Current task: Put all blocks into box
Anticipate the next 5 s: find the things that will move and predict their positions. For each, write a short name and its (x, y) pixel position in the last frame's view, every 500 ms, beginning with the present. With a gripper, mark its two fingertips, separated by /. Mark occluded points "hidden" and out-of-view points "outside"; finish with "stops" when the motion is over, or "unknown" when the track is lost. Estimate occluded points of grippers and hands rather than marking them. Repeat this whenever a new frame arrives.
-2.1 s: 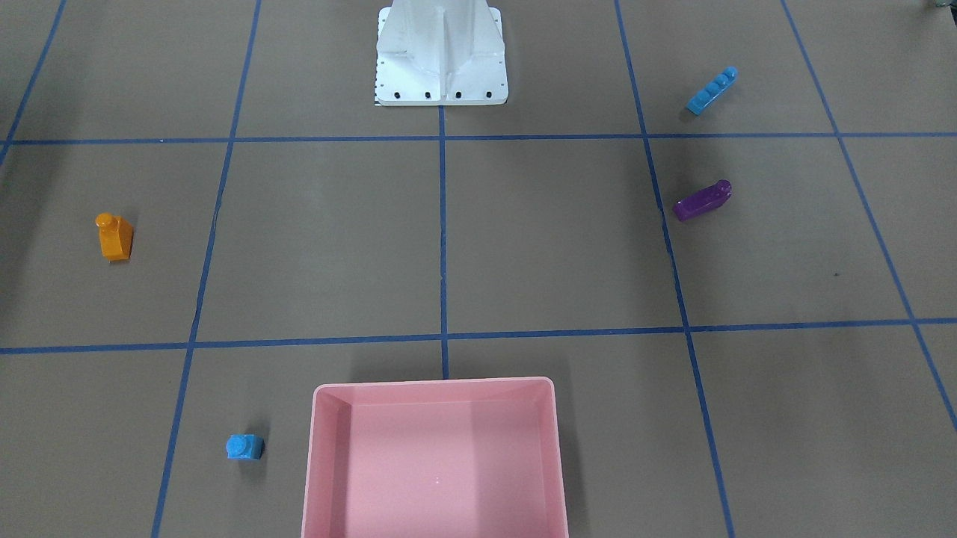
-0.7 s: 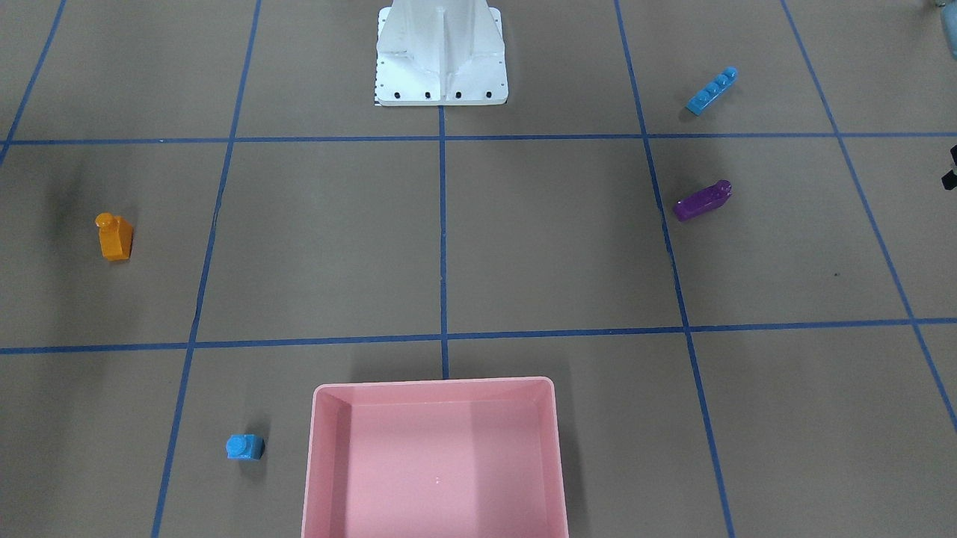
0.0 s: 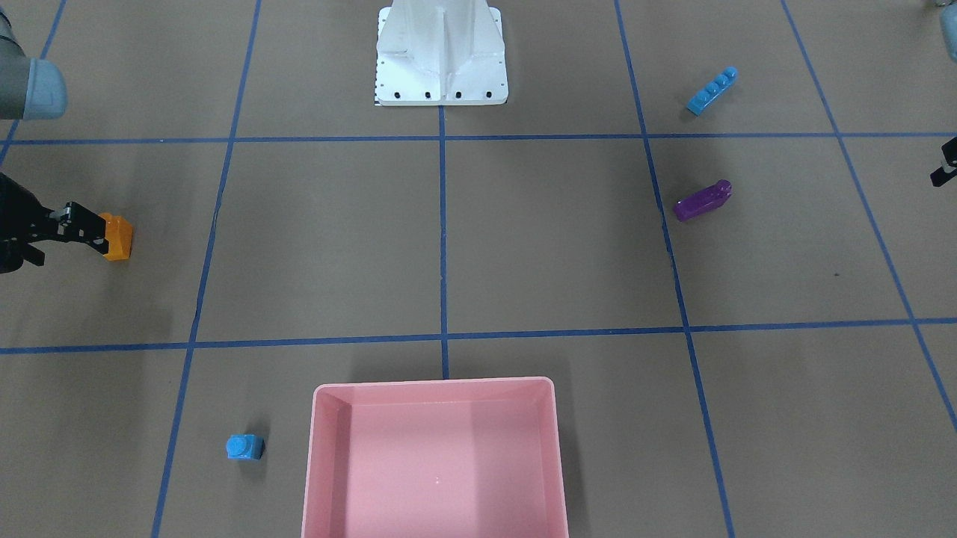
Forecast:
orange block: (114, 238) (114, 238) (114, 238) (106, 239) (108, 238) (119, 232) (133, 229) (156, 229) (174, 230) (187, 231) (205, 233)
robot's left gripper: outside/(937, 183) outside/(937, 182) outside/(937, 182) outside/(935, 180) outside/(918, 176) (867, 178)/(813, 161) (776, 190)/(726, 166) (744, 198)/(699, 172) (735, 207)/(692, 181) (728, 215)/(687, 189) (723, 217)/(684, 192)
robot's right gripper: (106, 251)/(47, 262) (135, 236)/(79, 245) (142, 228)/(88, 237) (124, 232)/(103, 235) (102, 226)/(80, 230) (124, 220)/(101, 225) (155, 222)/(132, 229) (179, 221)/(154, 231) (200, 222)/(174, 233) (211, 223)/(186, 234) (235, 217)/(210, 228)

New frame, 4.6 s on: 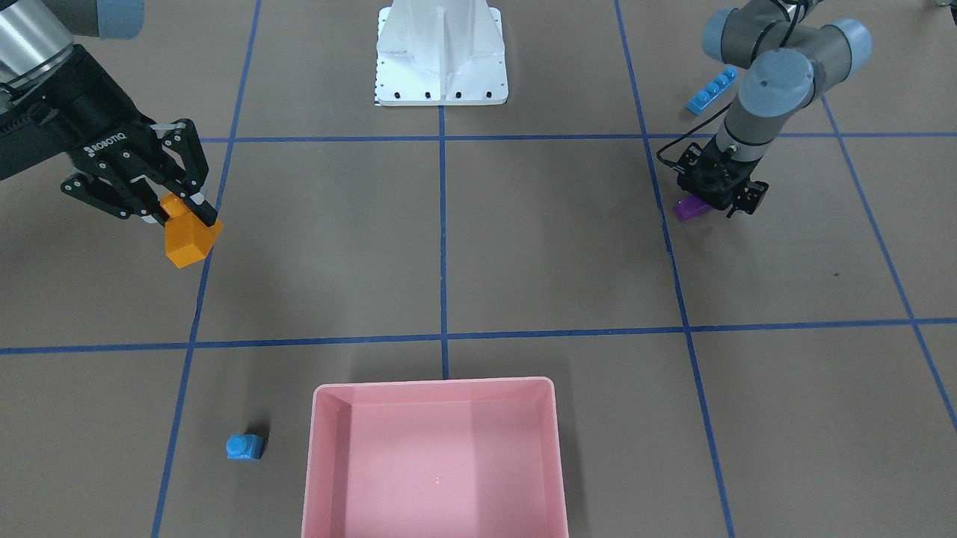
orange block: (190, 232) (208, 233) (227, 235) (276, 278) (353, 368) (390, 432) (412, 459) (422, 455) (432, 452) stops
long purple block: (703, 200) (695, 194) (688, 189) (678, 178) (664, 163) (650, 157) (621, 169) (580, 197) (539, 224) (505, 290) (474, 374)
robot's left gripper: (728, 216)/(687, 191) (722, 216)/(684, 192) (702, 202)/(687, 193) (685, 182)/(669, 173) (675, 167)/(659, 158) (666, 163)/(649, 153) (617, 162)/(598, 153) (592, 174)/(570, 166) (550, 224)/(529, 217) (478, 284)/(459, 282) (476, 371)/(461, 378)
robot's right gripper: (215, 223)/(189, 234) (238, 216)/(212, 227) (246, 215)/(221, 227) (293, 260)/(267, 271) (385, 371)/(357, 377) (416, 433)/(390, 439) (426, 443)/(389, 454) (432, 443)/(359, 467) (338, 426)/(264, 456) (260, 388)/(191, 424) (234, 382)/(165, 417)

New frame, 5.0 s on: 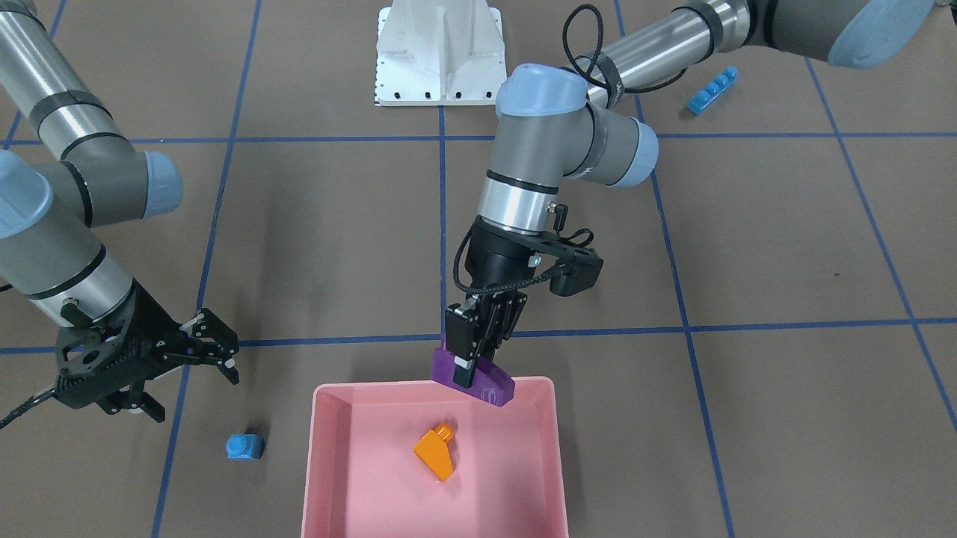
long purple block: (473, 377) (488, 423) (493, 455) (489, 474) (486, 493) stops
small blue block: (244, 447) (244, 447) (244, 447) (244, 447) (244, 447) (236, 454) (229, 462) (261, 462) (293, 463) (341, 462) (380, 479)
robot's left gripper: (477, 374)/(462, 381) (499, 423)/(485, 436) (507, 448)/(494, 464) (517, 432)/(480, 471) (494, 405)/(447, 448) (489, 399)/(440, 443) (484, 383)/(434, 427) (518, 302)/(463, 338) (628, 225)/(569, 240) (695, 178)/(631, 185) (739, 140)/(675, 138)
robot's right gripper: (234, 382)/(166, 417) (234, 388)/(167, 418) (247, 404)/(182, 432) (266, 428)/(202, 455) (273, 439)/(209, 464) (268, 442)/(220, 461) (246, 458)/(222, 467) (230, 474)/(203, 485) (293, 466)/(265, 476) (361, 458)/(334, 467) (388, 465)/(348, 478)

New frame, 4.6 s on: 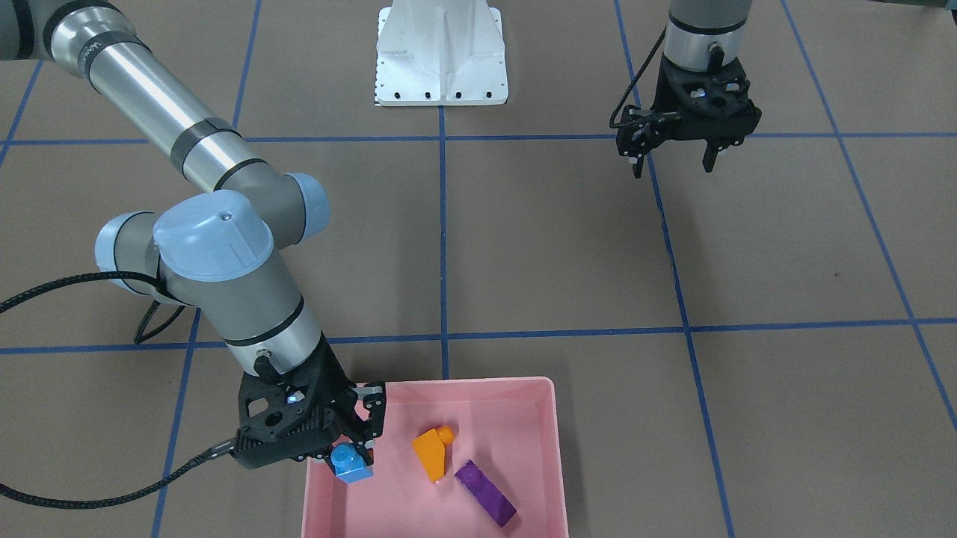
small blue block: (350, 462) (386, 482) (422, 502) (453, 520) stops
robot's left gripper: (703, 171)/(639, 176) (743, 134)/(680, 132) (740, 111)/(682, 102) (740, 105)/(690, 90) (753, 110)/(708, 93) (749, 98)/(706, 81) (732, 86)/(692, 69) (730, 90)/(691, 73) (727, 96)/(688, 80) (721, 96)/(692, 84) (709, 90)/(694, 84)
robot's right gripper: (368, 460)/(341, 469) (392, 465)/(346, 479) (391, 447)/(317, 473) (298, 384)/(228, 411) (206, 304)/(139, 325) (143, 245)/(71, 263) (95, 234)/(21, 253) (70, 230)/outside (64, 227)/outside (51, 225)/outside (24, 218)/outside

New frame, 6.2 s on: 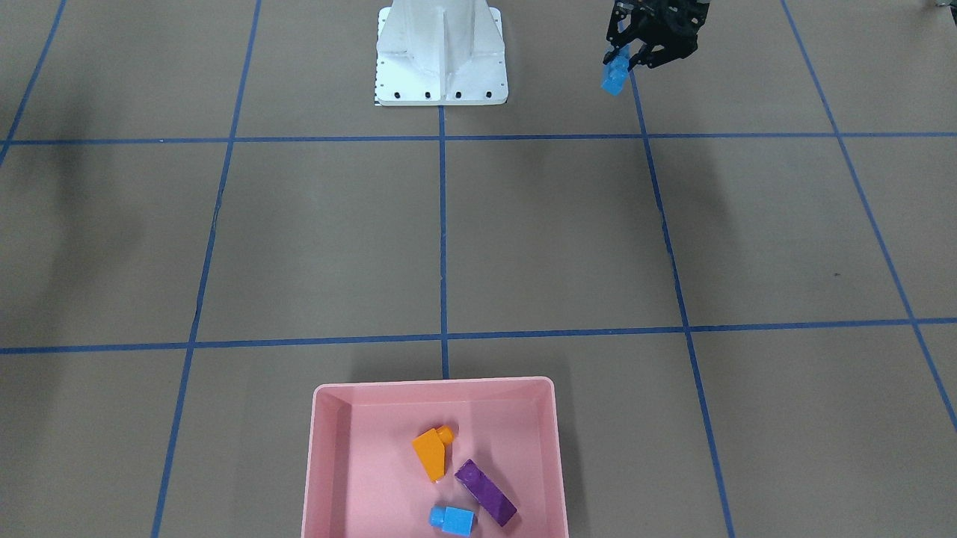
long blue block: (616, 70) (586, 90) (570, 101) (555, 113) (545, 122) (538, 130) (516, 143) (496, 148) (468, 172) (418, 253) (419, 329)
robot's left gripper: (621, 76)/(606, 66) (587, 99)/(571, 88) (568, 115)/(552, 103) (554, 124)/(537, 112) (553, 126)/(536, 114) (545, 134)/(528, 122) (525, 152)/(507, 139) (513, 148)/(494, 135) (473, 168)/(453, 157) (410, 246)/(388, 242) (412, 345)/(396, 353)

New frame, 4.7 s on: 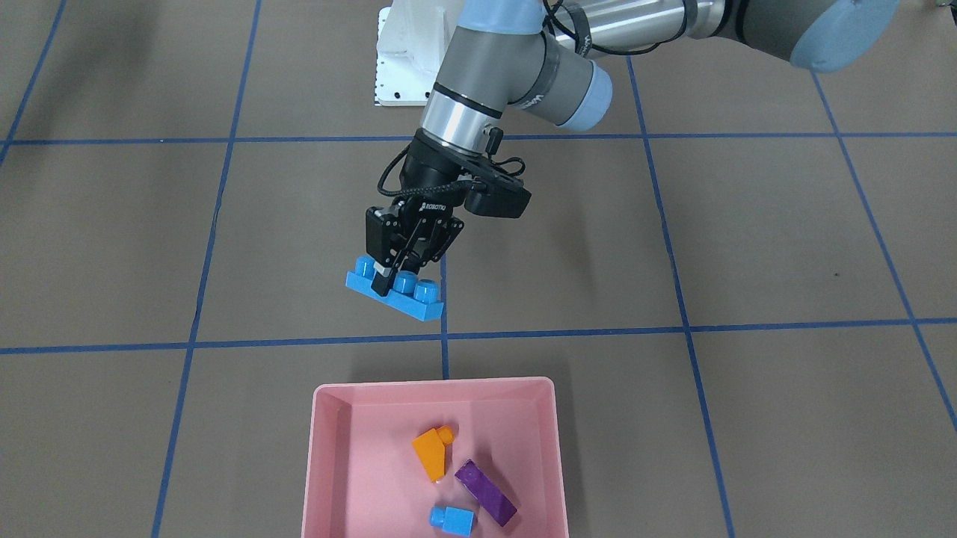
long blue block: (395, 290) (440, 363) (486, 436) hidden hidden hidden hidden hidden hidden hidden hidden
green block: hidden hidden hidden hidden hidden hidden hidden (272, 439) (301, 445) (354, 455) (393, 463)
robot's left gripper: (401, 289)/(381, 291) (442, 390)/(429, 401) (500, 452)/(489, 469) (486, 415)/(455, 455) (488, 370)/(448, 420) (555, 355)/(502, 403) (660, 353)/(599, 385) (721, 316)/(659, 334) (738, 287)/(679, 300) (749, 273)/(692, 285) (787, 245)/(727, 251)
robot's right gripper: outside outside outside outside outside outside (29, 386)/outside (221, 407)/(188, 420) (375, 437)/(346, 448) (414, 452)/(386, 463) (431, 436)/(360, 458)

